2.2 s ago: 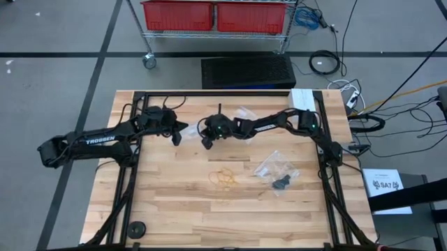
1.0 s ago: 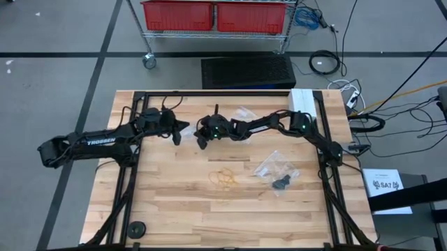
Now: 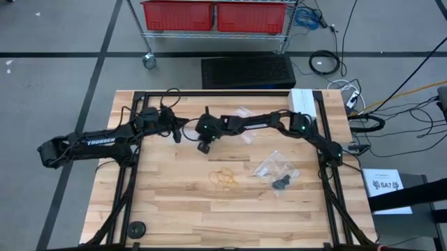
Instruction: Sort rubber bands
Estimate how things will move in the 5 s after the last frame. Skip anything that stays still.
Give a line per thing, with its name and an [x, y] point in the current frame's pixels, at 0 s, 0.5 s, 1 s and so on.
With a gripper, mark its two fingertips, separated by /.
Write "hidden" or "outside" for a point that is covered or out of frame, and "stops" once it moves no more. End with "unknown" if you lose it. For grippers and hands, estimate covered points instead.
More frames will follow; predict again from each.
clear plastic zip bag: [193, 135] [196, 141] [197, 144] [197, 144] [197, 144] [196, 143] [198, 136] [209, 130] [212, 121] stops
robot's left gripper: [189, 121]/[189, 121] [188, 120]/[189, 120] [188, 121]/[188, 121] [188, 121]/[188, 121] [188, 122]/[188, 122] [188, 122]/[188, 122] [189, 116]/[189, 116] [189, 117]/[189, 118] [188, 118]/[189, 120] [194, 118]/[196, 122] [198, 118]/[199, 120]
robot's right gripper: [199, 139]/[199, 139] [213, 139]/[213, 139] [212, 140]/[213, 134] [210, 138]/[212, 131] [211, 135]/[212, 128] [211, 139]/[211, 136] [211, 132]/[211, 131] [226, 127]/[226, 127] [229, 118]/[229, 118] stops

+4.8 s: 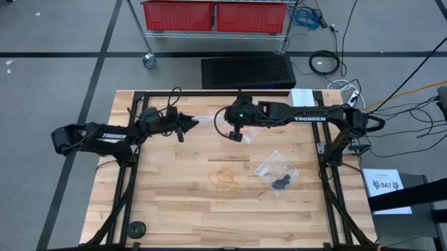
robot's right gripper: [227, 117]/[227, 117] [228, 119]/[228, 119] [220, 122]/[220, 120] [206, 129]/[207, 122] [200, 127]/[200, 122] [201, 125]/[202, 121] [202, 124]/[202, 123] [214, 125]/[214, 125] [230, 128]/[230, 128] [235, 122]/[236, 119] [216, 120]/[216, 119]

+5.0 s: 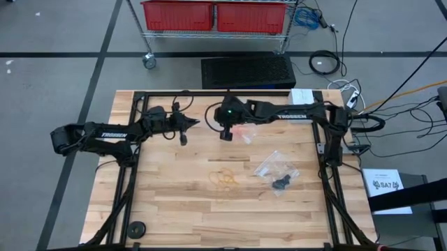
robot's right gripper: [216, 120]/[216, 119] [212, 120]/[212, 120] [212, 123]/[212, 123] [209, 123]/[209, 123] [207, 125]/[207, 125] [204, 128]/[205, 122] [208, 126]/[210, 118] [225, 138]/[227, 129] [223, 165]/[226, 156] [223, 172]/[226, 164] [224, 175]/[228, 167]

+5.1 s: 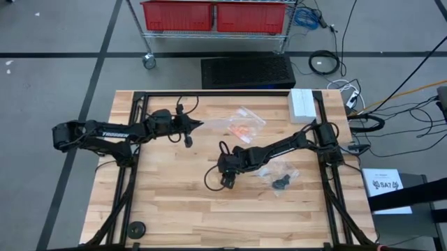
robot's right gripper: [224, 175]/[228, 167] [226, 170]/[226, 170] [224, 155]/[224, 155] [217, 134]/[217, 134] [212, 126]/[212, 126] [221, 138]/[221, 138] [226, 166]/[226, 166] [221, 170]/[221, 170] [236, 189]/[236, 189] [228, 180]/[230, 175] [230, 169]/[231, 166]

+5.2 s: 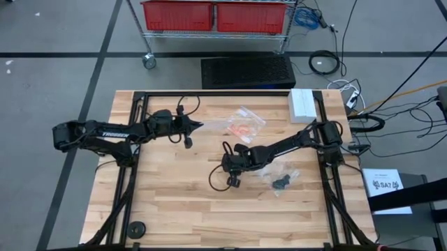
clear plastic zip bag: [215, 126] [215, 126] [215, 127] [216, 130] [215, 132] [215, 132] [215, 133] [215, 134] stops
robot's right gripper: [230, 168]/[230, 168] [224, 152]/[224, 152] [210, 132]/[210, 132] [209, 119]/[209, 119] [211, 119]/[211, 119] [213, 119]/[213, 119] [216, 123]/[216, 123] [216, 128]/[216, 128] [216, 134]/[216, 134] stops

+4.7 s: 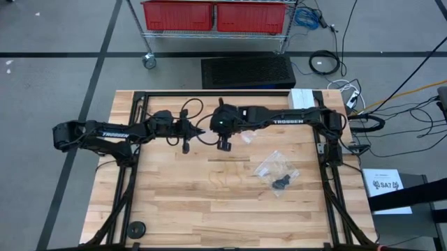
robot's right gripper: [216, 131]/[216, 131] [215, 134]/[215, 134] [211, 137]/[212, 132] [223, 151]/[224, 145] [241, 188]/[242, 184] [234, 183]/[234, 183] [231, 161]/[231, 161] [231, 155]/[231, 154] [228, 160]/[230, 152] [229, 162]/[229, 161] [224, 153]/[224, 153]

